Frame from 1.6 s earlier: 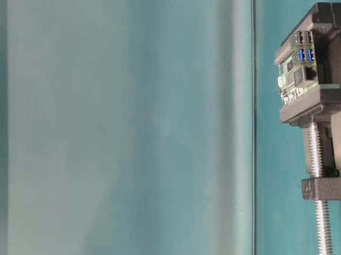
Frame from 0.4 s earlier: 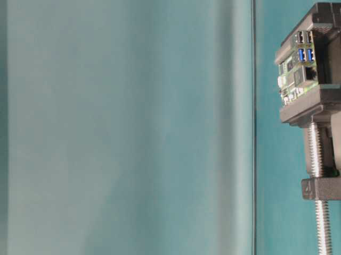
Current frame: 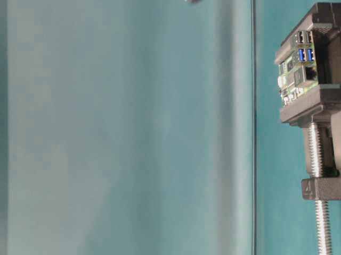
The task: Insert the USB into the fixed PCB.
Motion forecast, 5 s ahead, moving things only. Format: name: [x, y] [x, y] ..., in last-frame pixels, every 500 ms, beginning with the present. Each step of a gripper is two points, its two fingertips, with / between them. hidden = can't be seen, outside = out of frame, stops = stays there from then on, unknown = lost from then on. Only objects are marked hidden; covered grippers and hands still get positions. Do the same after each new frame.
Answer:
right gripper: outside [333, 22]/[330, 15] [318, 27]/[315, 19] [310, 34]/[307, 25] [302, 40]/[299, 31] [298, 41]/[296, 33] [298, 41]/[296, 33] [299, 41]/[297, 33] stops

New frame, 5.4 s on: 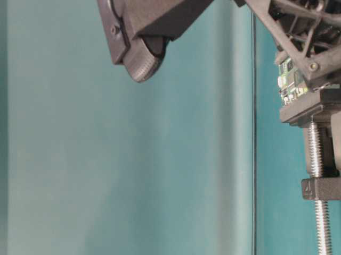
right gripper: [300, 40]/[298, 31] [300, 40]/[298, 31] [301, 40]/[300, 31] [302, 40]/[301, 31] [302, 40]/[301, 31] [302, 41]/[301, 31] [302, 42]/[301, 29] [302, 44]/[300, 27] [299, 43]/[297, 22] [290, 38]/[288, 15] outside

